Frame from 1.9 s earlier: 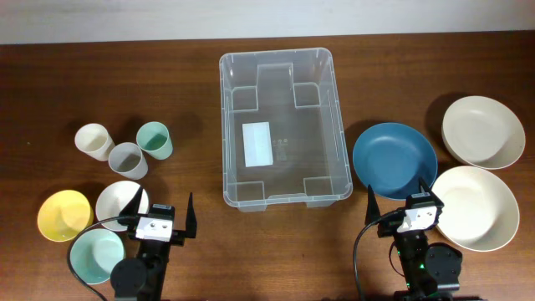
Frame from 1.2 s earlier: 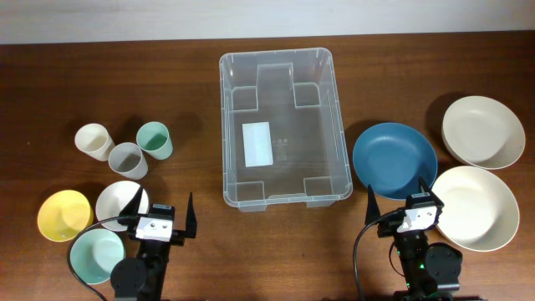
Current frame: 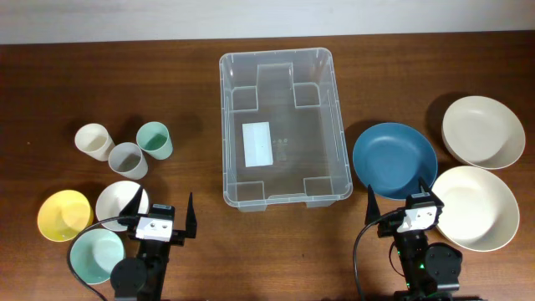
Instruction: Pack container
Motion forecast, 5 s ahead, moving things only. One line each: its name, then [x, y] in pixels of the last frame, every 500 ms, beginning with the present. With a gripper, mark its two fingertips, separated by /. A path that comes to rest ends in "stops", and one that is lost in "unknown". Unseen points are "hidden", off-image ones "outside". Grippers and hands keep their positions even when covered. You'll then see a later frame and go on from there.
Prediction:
blue bowl: [395, 161] [395, 161] [395, 161] [395, 161] [395, 161] [395, 161] [395, 161] [395, 161] [389, 158] [385, 140] [384, 128]
robot's left gripper: [143, 187]/[189, 193] [143, 187]/[189, 193] [144, 189]/[189, 193] [132, 167]/[181, 169] [134, 151]/[182, 150] stops
robot's right gripper: [370, 186]/[415, 180] [371, 186]/[415, 180] [369, 186]/[411, 182] [373, 166]/[414, 167] [413, 149]/[455, 167] [425, 131]/[466, 149] [409, 143]/[446, 158] [400, 155]/[435, 170] [409, 159]/[424, 166] [414, 155]/[414, 156] [408, 148]/[408, 148]

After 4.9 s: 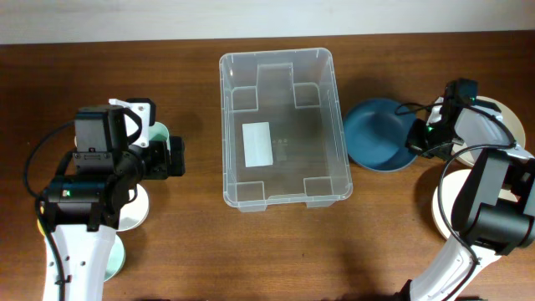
blue bowl: [382, 135] [391, 104] [353, 96] [291, 100] [273, 104] [277, 119] stops
large beige bowl: [483, 132] [483, 132] [483, 132] [483, 132] [483, 132] [483, 132] [483, 132] [483, 132] [483, 132] [486, 136] [489, 145]
robot's right gripper: [410, 150]/[411, 150] [418, 125]/[418, 125] [428, 82]/[428, 82] [328, 77]/[328, 77] [306, 85]/[306, 85] [302, 90]/[309, 87] [354, 70]/[388, 68] [448, 119]/[481, 130] [430, 129]/[461, 139] [438, 136]/[446, 139] [447, 134]/[447, 134]

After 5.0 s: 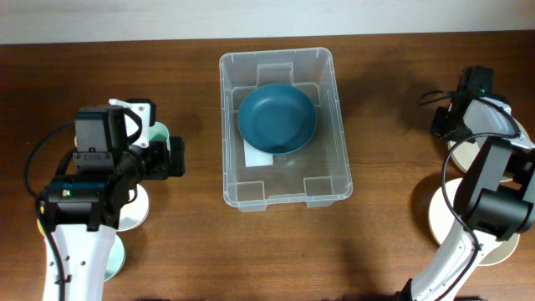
large beige bowl: [489, 145] [470, 90] [321, 74] [274, 90] [281, 96] [278, 109] [274, 118] stops
robot's right gripper: [447, 134]/[447, 134] [420, 90]/[420, 90] [288, 102]/[288, 102] [261, 133]/[261, 133] [280, 129]/[280, 129] [279, 137]/[281, 124] [323, 82]/[353, 65] [468, 125]/[504, 158] [438, 174]/[466, 204] [430, 182]/[456, 212] [436, 197]/[444, 205]

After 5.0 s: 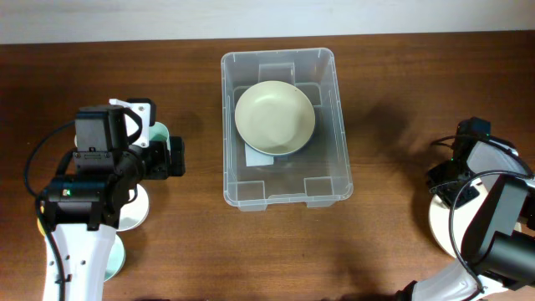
large cream bowl: [474, 222] [477, 228] [469, 154] [412, 74] [299, 67] [277, 109] [276, 118] stops
robot's left gripper: [134, 147]/[182, 147] [134, 147]/[182, 147] [134, 148]/[182, 147] [134, 147]/[182, 146] [134, 147]/[182, 146] [134, 147]/[182, 146] [134, 147]/[182, 146] [134, 147]/[182, 146] [132, 147]/[181, 146] [138, 112]/[183, 107] [160, 136]/[197, 130]
robot's right gripper: [436, 197]/[444, 205] [444, 201]/[444, 201] [446, 159]/[446, 160] [360, 82]/[360, 82] [274, 117]/[274, 117] [271, 135]/[271, 131] [282, 134]/[286, 116] [370, 84]/[414, 77] [441, 110]/[484, 132] [397, 166]/[442, 181] [388, 179]/[432, 192]

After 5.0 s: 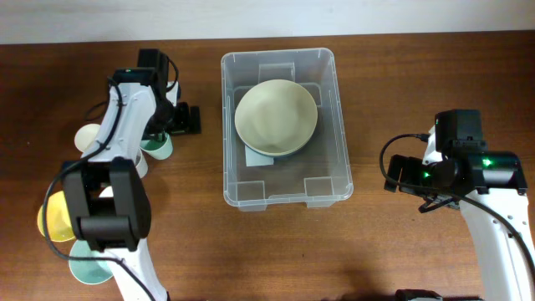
green cup: [155, 140] [158, 140] [160, 140] hidden hidden hidden hidden [315, 180] stops
robot's left gripper: [160, 136]/[197, 130] [176, 140]/[183, 139] [175, 133]/[175, 133] [242, 102]/[243, 103] [312, 145]/[312, 146] [320, 166]/[320, 167] [337, 183]/[337, 184] [326, 184]/[336, 192] [235, 93]/[262, 101] [117, 126]/[147, 118] [136, 162]/[162, 155]
robot's right gripper: [388, 179]/[432, 192] [389, 179]/[434, 191] [390, 178]/[435, 191] [408, 177]/[452, 196] [419, 180]/[462, 203] stops

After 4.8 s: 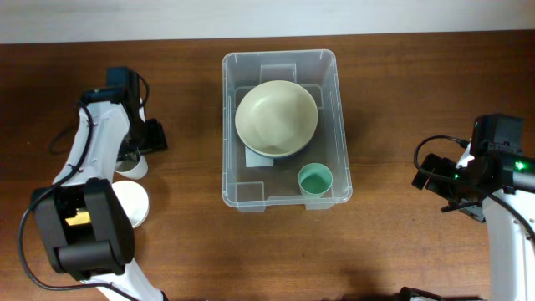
gray cup: [128, 161] hidden hidden hidden [315, 176] stops
robot's left gripper: [132, 157]/[160, 150] [146, 154]/[150, 153] [184, 107]/[184, 107] [313, 151]/[314, 152] [325, 176]/[326, 176] [283, 152]/[322, 172] [98, 106]/[145, 94] [90, 142]/[129, 126] [120, 143]/[120, 143] [155, 83]/[156, 83] [297, 128]/[298, 129]

